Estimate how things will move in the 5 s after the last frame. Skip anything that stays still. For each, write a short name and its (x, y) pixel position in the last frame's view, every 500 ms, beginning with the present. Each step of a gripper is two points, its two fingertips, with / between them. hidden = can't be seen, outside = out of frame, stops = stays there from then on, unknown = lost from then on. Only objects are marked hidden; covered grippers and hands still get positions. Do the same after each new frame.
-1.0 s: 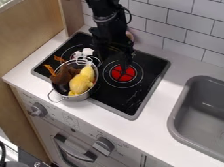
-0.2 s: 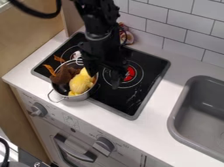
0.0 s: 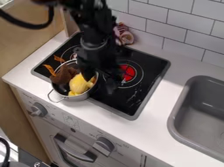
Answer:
silver pot: (74, 80) (74, 80) (74, 81) (79, 82) (87, 73) (103, 52) (123, 55) (126, 61) (128, 64) stops
yellow plush toy: (82, 81) (82, 81) (79, 80) (83, 82) (91, 72) (109, 51) (127, 55) (129, 62) (130, 67) stops
brown plush toy with orange feet: (63, 74) (63, 74) (62, 72) (68, 73) (77, 63) (93, 41) (112, 44) (117, 50) (122, 53) hidden hidden
black robot gripper: (87, 81)/(110, 94) (86, 88)/(106, 103) (86, 89)/(99, 98) (92, 91)/(100, 98) (101, 81)/(106, 86) (120, 59)/(125, 63) (139, 62)/(144, 65) (139, 68)/(148, 72) (135, 73)/(153, 82) (125, 69)/(149, 83) (105, 56)/(129, 71)

